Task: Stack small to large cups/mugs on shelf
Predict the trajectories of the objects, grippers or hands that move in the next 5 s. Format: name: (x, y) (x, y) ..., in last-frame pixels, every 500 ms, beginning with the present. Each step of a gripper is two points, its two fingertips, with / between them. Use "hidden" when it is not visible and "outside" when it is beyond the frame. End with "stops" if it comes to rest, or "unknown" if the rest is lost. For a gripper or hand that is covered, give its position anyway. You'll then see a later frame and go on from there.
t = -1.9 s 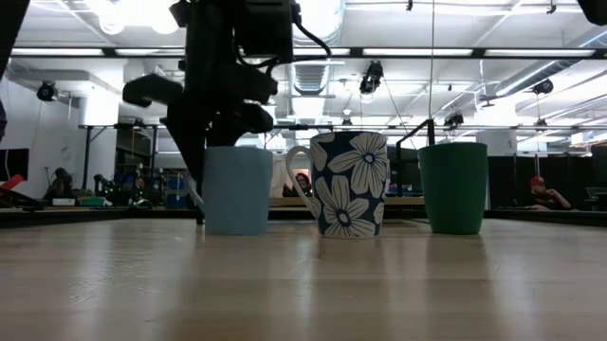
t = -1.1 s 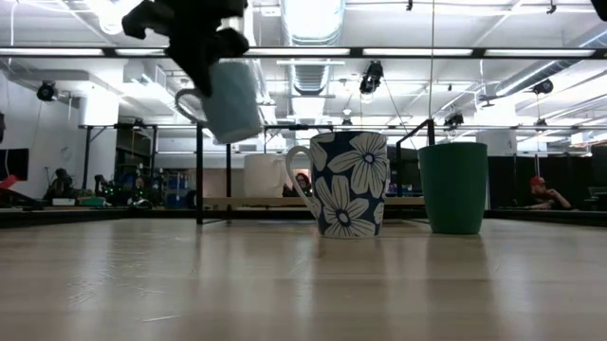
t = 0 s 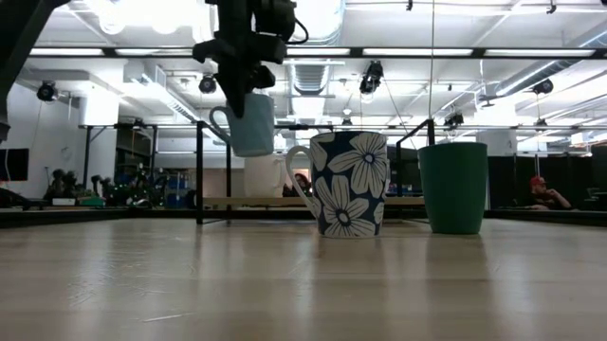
light blue mug: (248, 125) (248, 139) (247, 152) (247, 158) (245, 159) (244, 161) (243, 163) (243, 166) stops
robot's left gripper: (240, 116)/(240, 116) (241, 120)/(241, 120) (241, 146)/(241, 146) (241, 151)/(241, 150) (239, 151)/(238, 150) (241, 151)/(237, 149) (243, 150)/(237, 148) (242, 144)/(236, 141) (240, 131)/(235, 128) (212, 102)/(208, 98) (164, 66)/(154, 57)
robot's right gripper: outside outside outside outside outside outside outside outside outside (467, 30)/(431, 43) (380, 75)/(362, 89)

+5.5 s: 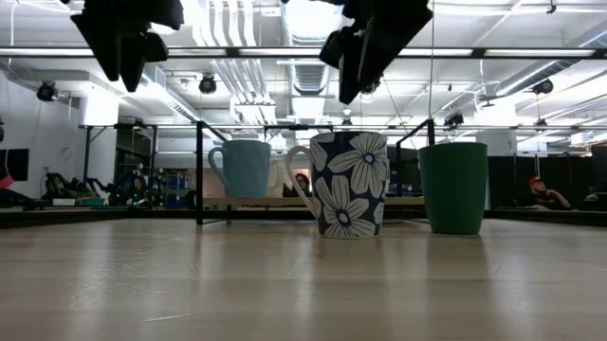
navy mug with white flowers: (344, 184) (344, 184) (357, 180) (365, 171) (367, 167) (360, 176) (358, 180) stops
robot's left gripper: (130, 92)/(115, 83) (132, 94)/(116, 86) (132, 94)/(117, 85) (132, 94)/(117, 85) (131, 95)/(115, 87) (130, 97)/(115, 88) (133, 96)/(118, 88) (144, 120)/(126, 112) (134, 127)/(116, 120) (149, 122)/(130, 116) (161, 117)/(143, 111)
robot's right gripper: (360, 86)/(343, 102) (352, 126)/(340, 137) (379, 165)/(370, 174) (378, 145)/(377, 145) (382, 143)/(381, 143) (372, 142)/(365, 150) (373, 139)/(361, 153) (367, 84)/(357, 98) (438, 84)/(428, 96) (461, 106)/(452, 114) (429, 81)/(422, 95)

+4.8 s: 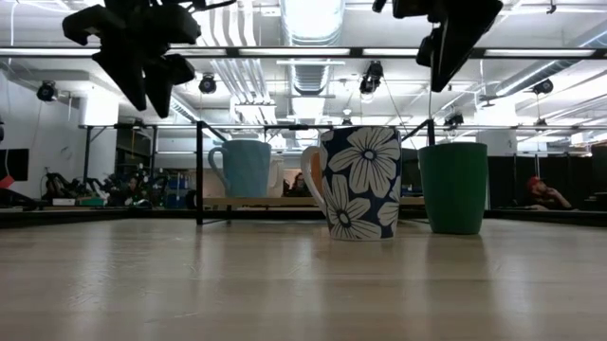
navy mug with white flowers: (358, 183) (358, 183) (358, 183) (361, 181) (360, 156) (346, 107) (335, 110) (326, 132) (322, 143) (321, 151) (319, 159)
robot's left gripper: (162, 118)/(143, 112) (161, 118)/(142, 112) (160, 118)/(142, 112) (160, 119)/(142, 113) (159, 119)/(141, 113) (160, 119)/(142, 113) (160, 120)/(141, 114) (154, 127)/(135, 122) (155, 129)/(135, 124) stops
robot's right gripper: (441, 77)/(434, 91) (410, 97)/(401, 112) (385, 91)/(373, 108) (380, 158)/(365, 169) (392, 187)/(391, 187) (358, 109)/(357, 110) (333, 113)/(333, 114) (328, 140)/(328, 141) (326, 148)/(326, 149) (321, 148)/(320, 149) (321, 157)/(319, 159)

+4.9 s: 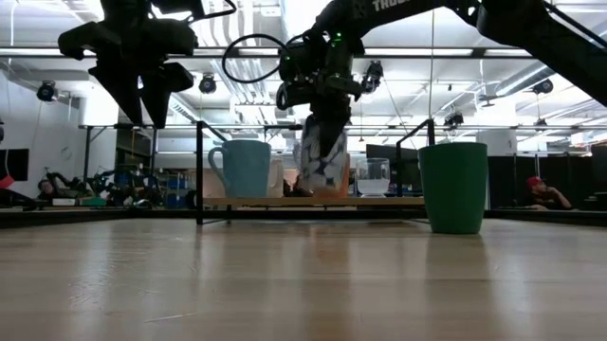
navy mug with white flowers: (321, 157) (315, 164) stops
robot's left gripper: (159, 129)/(139, 125) (159, 129)/(139, 125) (159, 129)/(139, 125) (159, 129)/(140, 125) (148, 132)/(132, 130) (154, 116)/(138, 114) (247, 112)/(233, 113) (362, 94)/(337, 103) (411, 104)/(390, 116) (425, 131)/(400, 143) (436, 136)/(412, 151)
robot's right gripper: (323, 157)/(322, 158) (314, 156)/(313, 158) (312, 157)/(311, 158) (312, 120)/(311, 123) (343, 71)/(344, 85) (457, 98)/(449, 112) (538, 39)/(520, 68) (582, 49)/(554, 80) (595, 55)/(560, 86) (586, 34)/(549, 69) (588, 41)/(550, 74)

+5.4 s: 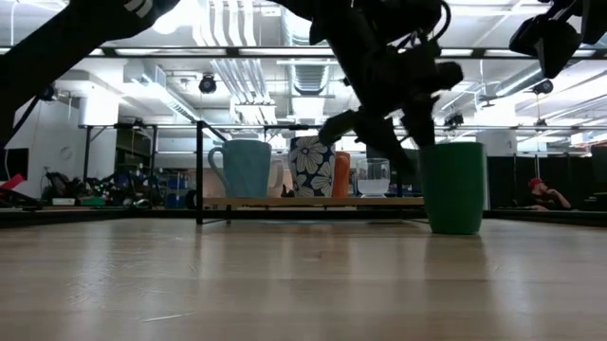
green cup: (453, 188) (398, 155) (388, 105) (353, 134) (344, 150) (348, 173) (365, 169) (362, 178) (359, 187) stops
robot's left gripper: (433, 161)/(414, 172) (375, 138)/(375, 138) (364, 104)/(364, 104) (329, 126)/(329, 126) (320, 140)/(320, 140) (325, 161)/(325, 161) (342, 156)/(342, 156) (343, 155)/(336, 156) (316, 145)/(309, 147) (279, 32)/(276, 31) (219, 62)/(217, 61)
robot's right gripper: (588, 45)/(550, 77) (576, 44)/(540, 76) (569, 49)/(534, 79) (562, 43)/(525, 73) (548, 31)/(509, 61) (555, 48)/(515, 75) (557, 57)/(517, 83) (554, 55)/(515, 81) (524, 69)/(494, 85) (434, 85)/(424, 99) (402, 105)/(393, 121)

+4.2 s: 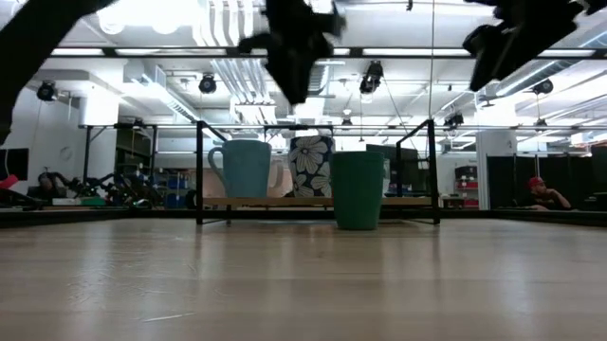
green cup: (358, 190) (358, 190) (358, 190) (358, 190) (358, 190) (358, 190) (359, 161) (360, 125) (365, 122) (374, 142) (378, 153)
robot's left gripper: (300, 107)/(295, 108) (259, 17)/(258, 14) (205, 97)/(203, 97) (199, 108)/(198, 108) (202, 122)/(202, 122) (194, 136)/(194, 136) (201, 132)/(201, 133) (198, 136)/(197, 136) (182, 161)/(180, 163) (188, 166)/(186, 168) (189, 166)/(186, 167)
robot's right gripper: (496, 80)/(474, 91) (398, 109)/(399, 123) (397, 93)/(380, 111) (381, 128)/(368, 140) (374, 150)/(359, 159) (367, 165)/(355, 172) (363, 171)/(363, 171) (358, 133)/(358, 133) (371, 93)/(371, 93) (378, 129)/(378, 129) (377, 143)/(377, 143)

